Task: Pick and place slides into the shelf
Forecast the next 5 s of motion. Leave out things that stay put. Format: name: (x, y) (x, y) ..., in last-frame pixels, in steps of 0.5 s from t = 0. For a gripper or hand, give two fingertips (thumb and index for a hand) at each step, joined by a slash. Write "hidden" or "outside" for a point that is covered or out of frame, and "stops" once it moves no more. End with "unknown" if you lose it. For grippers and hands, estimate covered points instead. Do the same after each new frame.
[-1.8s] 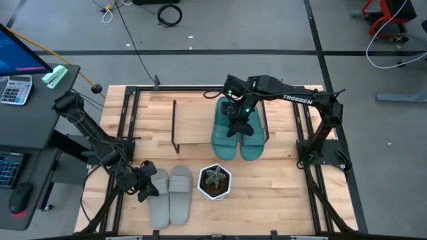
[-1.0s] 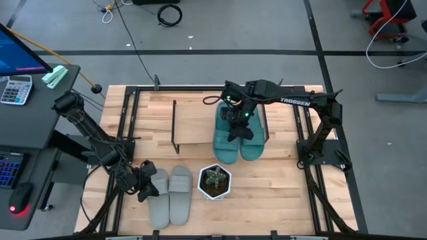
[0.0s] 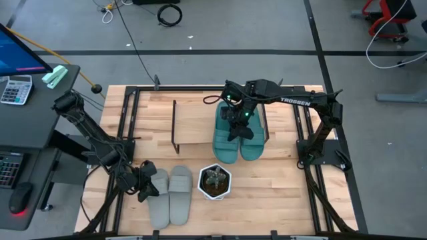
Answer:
robot's right gripper: (228, 140)/(228, 140) (228, 140)/(228, 140) (228, 140)/(228, 140) (229, 140)/(228, 140) (232, 140)/(232, 139) (231, 139)/(231, 139) (230, 140)/(229, 140) (229, 139)/(229, 138) (229, 138)/(229, 137) (229, 138)/(228, 135) (227, 132)/(227, 127)

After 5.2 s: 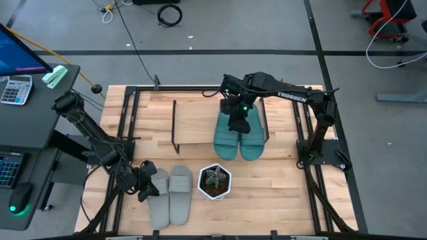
robot's left gripper: (158, 193)/(159, 195) (158, 193)/(159, 195) (158, 192)/(159, 195) (159, 190)/(160, 193) (159, 190)/(160, 193) (159, 190)/(160, 193) (159, 190)/(160, 193) (160, 191)/(161, 193) (170, 174)/(170, 176) (177, 168)/(178, 172) (182, 176)/(181, 183)
robot's right gripper: (230, 130)/(229, 126) (231, 127)/(230, 122) (219, 119)/(218, 113) (210, 128)/(209, 122) (210, 137)/(209, 132) (219, 140)/(218, 135) (220, 138)/(219, 133) (232, 119)/(232, 113) (246, 129)/(246, 123) (253, 153)/(252, 145) (254, 159)/(255, 151)

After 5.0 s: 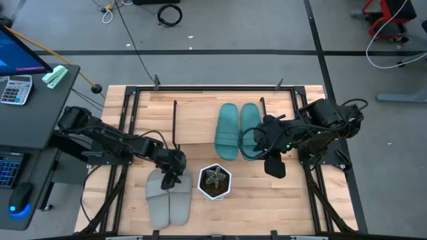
gray slide sandal: (180, 195) (180, 198) (180, 199) (180, 200) (177, 198) (172, 194) (164, 176) (164, 149) (177, 119) (188, 101) (195, 100)
robot's left gripper: (182, 176)/(181, 183) (181, 180)/(180, 187) (180, 181)/(179, 187) (180, 184)/(180, 184) (179, 183)/(179, 183) (166, 183)/(166, 184) (155, 166)/(155, 166) (154, 145)/(154, 145) (167, 107)/(167, 108) (182, 93)/(182, 93) (191, 92)/(191, 92)
robot's right gripper: (254, 159)/(255, 151) (254, 158)/(254, 151) (254, 158)/(254, 151) (254, 158)/(254, 151) (254, 157)/(254, 150) (255, 160)/(255, 152) (257, 163)/(257, 156) (257, 165)/(257, 157) (259, 168)/(259, 160) (258, 151)/(259, 145) (264, 118)/(265, 116)

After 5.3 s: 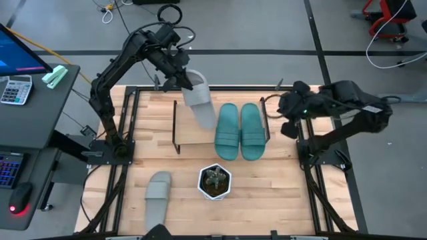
gray slide sandal: (199, 99) (196, 98) (196, 98) (198, 100) (206, 67) (212, 16) hidden hidden (190, 40) (194, 63) (195, 79)
human hand: outside outside outside outside outside (153, 218)/(131, 218) (138, 193)/(122, 191) (131, 180)/(119, 175) outside outside outside
robot's left gripper: (192, 89)/(192, 89) (190, 87)/(190, 87) (189, 92)/(189, 92) (189, 86)/(189, 86) (186, 81)/(186, 81) (194, 18)/(194, 18) outside (175, 13)/(175, 13) (188, 35)/(188, 35) (184, 60)/(184, 61) (188, 72)/(188, 72)
robot's right gripper: (277, 113)/(277, 112) (278, 110)/(278, 109) (271, 105)/(271, 105) (270, 105)/(270, 105) (272, 104)/(272, 104) (272, 104)/(272, 104) stops

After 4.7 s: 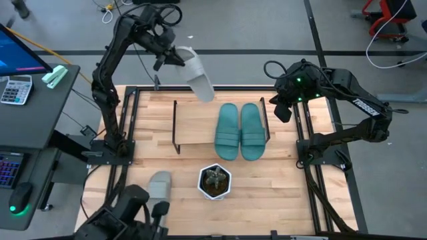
gray slide sandal: (194, 73) (195, 82) (197, 91) (198, 97) (198, 99) (198, 102) (200, 105) (200, 106) stops
robot's left gripper: (185, 65)/(185, 65) (190, 77)/(190, 78) (191, 85)/(191, 86) (189, 83)/(188, 83) (191, 88)/(191, 88) (192, 90)/(192, 90) (194, 93)/(194, 93) (194, 93)/(194, 93) (197, 92)/(197, 93) (200, 92)/(200, 93) (202, 91)/(202, 91)

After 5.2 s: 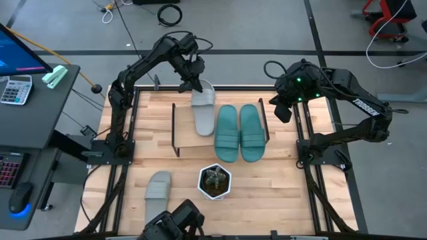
robot's left gripper: (202, 91)/(202, 91) (200, 95)/(200, 95) (203, 94)/(203, 94) (204, 95)/(204, 95) (205, 95)/(205, 96) (206, 94)/(205, 96) (206, 91)/(205, 96) (197, 83)/(198, 88) (191, 88)/(192, 93) stops

